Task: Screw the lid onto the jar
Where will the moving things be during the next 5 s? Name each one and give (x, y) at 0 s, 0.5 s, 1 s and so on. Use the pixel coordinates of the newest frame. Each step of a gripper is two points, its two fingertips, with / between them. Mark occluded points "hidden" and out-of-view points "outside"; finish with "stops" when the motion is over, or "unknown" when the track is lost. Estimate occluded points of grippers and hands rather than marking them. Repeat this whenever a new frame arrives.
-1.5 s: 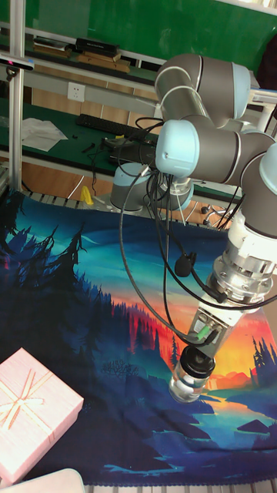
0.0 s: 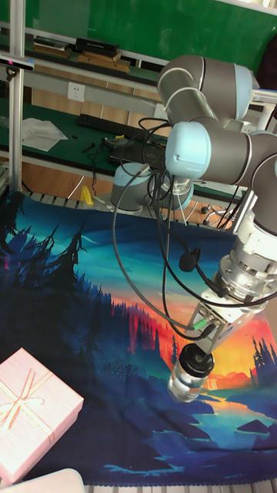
black jar lid: (197, 360) (197, 363) (197, 366) (198, 369) (199, 370) stops
clear glass jar: (187, 381) (188, 384) (188, 387) (188, 390) (189, 390) (190, 391) stops
black two-finger gripper: (196, 361)/(201, 355) (196, 363)/(202, 358) (197, 365)/(203, 360) (197, 367)/(204, 363) (197, 368)/(204, 365) (196, 368)/(206, 365) (195, 367)/(209, 366) (195, 367)/(211, 364) (194, 366)/(214, 359) (195, 366)/(214, 355) (198, 369)/(209, 355)

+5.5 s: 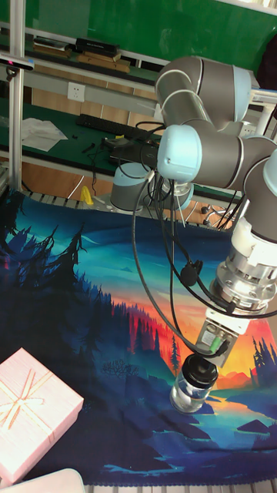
black jar lid: (200, 371) (198, 371) (196, 371) (194, 371) (194, 372) (193, 374) (190, 374) (188, 374) (190, 375) (193, 377) (193, 377)
clear glass jar: (191, 392) (189, 392) (187, 392) (185, 392) (185, 393) (184, 395) (181, 395) (179, 395) (181, 396) (183, 397) (184, 398)
black two-finger gripper: (201, 373)/(203, 354) (199, 372)/(201, 357) (196, 372)/(199, 361) (194, 371)/(197, 364) (194, 372)/(198, 366) (193, 373)/(199, 367) (190, 370)/(197, 367) (188, 369)/(196, 367) (190, 371)/(199, 369) (191, 372)/(202, 372) (191, 372)/(205, 369)

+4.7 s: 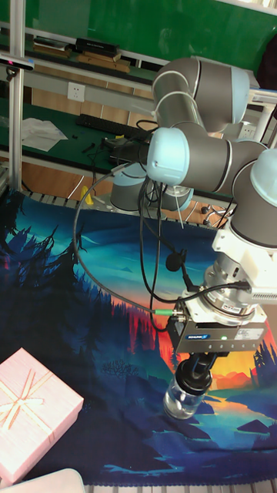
black two-finger gripper: (192, 373)/(202, 372) (190, 371)/(206, 368) (190, 371)/(209, 364) (195, 376)/(208, 363) (196, 377)/(204, 364) (197, 379)/(201, 365) (198, 380)/(199, 367) (198, 380)/(199, 370) (197, 380)/(199, 372) (194, 379)/(198, 372) (194, 376)/(199, 370)

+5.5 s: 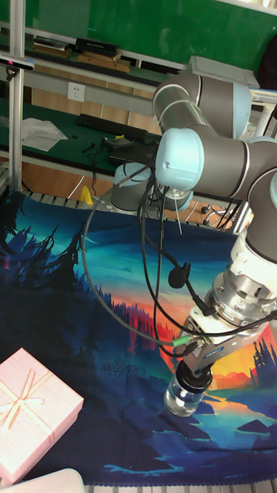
black jar lid: (194, 375) (196, 377) (197, 378) (200, 379) (200, 379) (200, 379) (200, 379) stops
clear glass jar: (184, 396) (186, 397) (187, 399) (190, 399) (190, 399) (190, 399) (190, 399) (190, 400) (190, 401) stops
black two-finger gripper: (193, 373)/(200, 369) (196, 375)/(204, 373) (199, 376)/(208, 376) (195, 376)/(217, 373) (196, 378)/(216, 369) (197, 381)/(211, 363) (198, 383)/(208, 366) (199, 383)/(205, 369) (198, 380)/(202, 373) (199, 379)/(204, 373) (199, 379)/(205, 373)

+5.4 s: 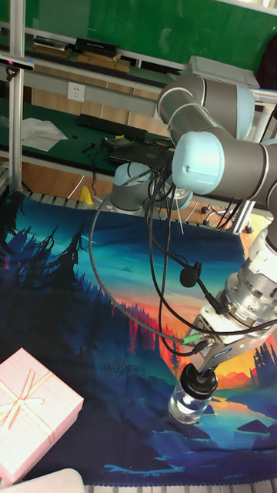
black jar lid: (199, 380) (198, 383) (198, 385) (197, 388) (197, 391) (199, 392) (201, 394) (202, 394) stops
clear glass jar: (189, 402) (188, 404) (188, 406) (187, 408) (187, 411) (189, 412) (190, 413) (191, 414) stops
black two-finger gripper: (199, 378)/(206, 373) (199, 381)/(206, 376) (198, 383)/(206, 379) (198, 386)/(205, 382) (198, 388)/(206, 386) (200, 389)/(208, 389) (200, 390)/(212, 390) (198, 388)/(216, 387) (197, 387)/(220, 384) (199, 392)/(215, 382) (201, 398)/(209, 379)

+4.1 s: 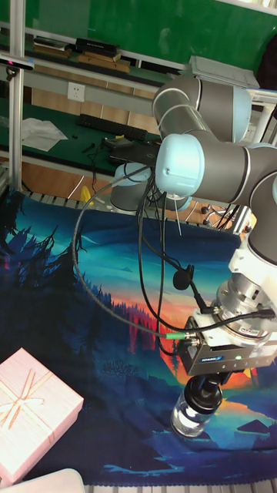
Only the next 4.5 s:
black jar lid: (203, 394) (203, 394) (203, 394) (203, 394) (203, 394) (200, 395) (197, 396) (195, 396) (195, 397) (195, 399)
clear glass jar: (192, 415) (192, 415) (192, 415) (192, 415) (192, 415) (189, 416) (187, 417) (185, 418) stops
black two-finger gripper: (197, 387)/(220, 384) (199, 393)/(214, 381) (201, 398)/(209, 379) (202, 398)/(208, 381) (203, 398)/(206, 383) (200, 397)/(203, 385) (197, 396)/(201, 388) (195, 396)/(200, 389) (195, 396)/(201, 391) (194, 396)/(203, 393)

